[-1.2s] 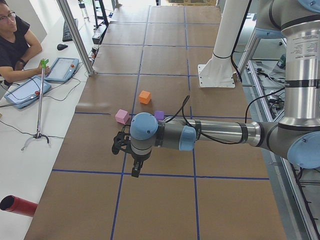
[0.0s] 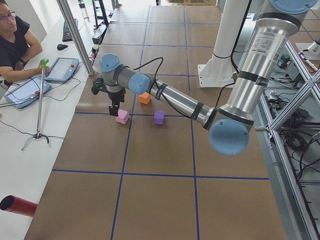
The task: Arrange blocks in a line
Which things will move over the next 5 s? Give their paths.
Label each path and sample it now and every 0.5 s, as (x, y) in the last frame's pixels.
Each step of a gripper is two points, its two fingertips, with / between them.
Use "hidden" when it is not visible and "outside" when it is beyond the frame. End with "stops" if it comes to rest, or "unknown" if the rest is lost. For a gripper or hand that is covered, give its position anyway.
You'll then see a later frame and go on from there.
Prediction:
orange cube: (145, 97) (145, 97) (145, 97) (145, 97) (145, 97) (145, 98) (144, 98) (140, 97) (133, 97) (132, 107) (134, 113)
black robot gripper: (114, 116)/(116, 109) (124, 103)/(126, 97) (132, 96)/(133, 90) (135, 98)/(137, 92) (139, 100)/(140, 94) (141, 101)/(142, 95) (141, 101)/(142, 96) (136, 100)/(138, 94) (129, 100)/(131, 94) (127, 110)/(128, 104) (129, 116)/(131, 110)

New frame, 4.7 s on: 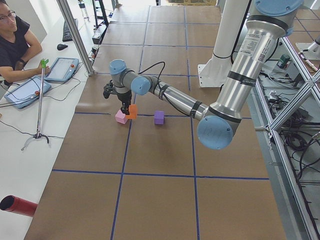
orange cube: (131, 112) (136, 113) (141, 115) (141, 117) stops
black robot gripper: (126, 115)/(127, 109) (131, 116)/(133, 110) (135, 118)/(137, 112) (134, 119)/(136, 112) (133, 119)/(135, 112) (128, 119)/(130, 112) (118, 145)/(121, 138) (121, 166)/(123, 157) (127, 184)/(129, 175) (132, 198)/(134, 189) (137, 191)/(137, 182)

